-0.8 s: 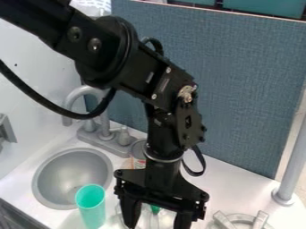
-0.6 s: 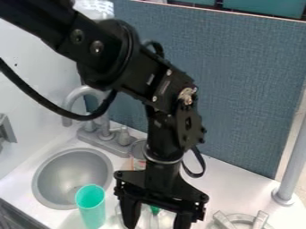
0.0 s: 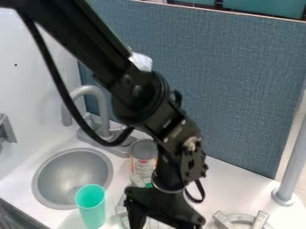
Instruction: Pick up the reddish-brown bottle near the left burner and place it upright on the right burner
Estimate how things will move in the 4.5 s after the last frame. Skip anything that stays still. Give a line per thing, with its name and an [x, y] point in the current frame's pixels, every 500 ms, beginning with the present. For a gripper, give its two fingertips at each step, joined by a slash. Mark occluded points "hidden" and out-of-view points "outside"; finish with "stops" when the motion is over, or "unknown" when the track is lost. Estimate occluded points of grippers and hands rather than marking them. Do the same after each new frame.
reddish-brown bottle: hidden hidden hidden [189, 225] [241, 218] [253, 223] [253, 227] [256, 227] stops
black robot gripper: [137, 227]/[181, 227] [145, 227]/[173, 227] [156, 227]/[175, 227] [181, 218]/[200, 225] [231, 208]/[252, 215] [246, 213]/[265, 220] [247, 218]/[266, 224] [247, 218]/[269, 226] [232, 212]/[273, 224] [222, 200]/[271, 212]

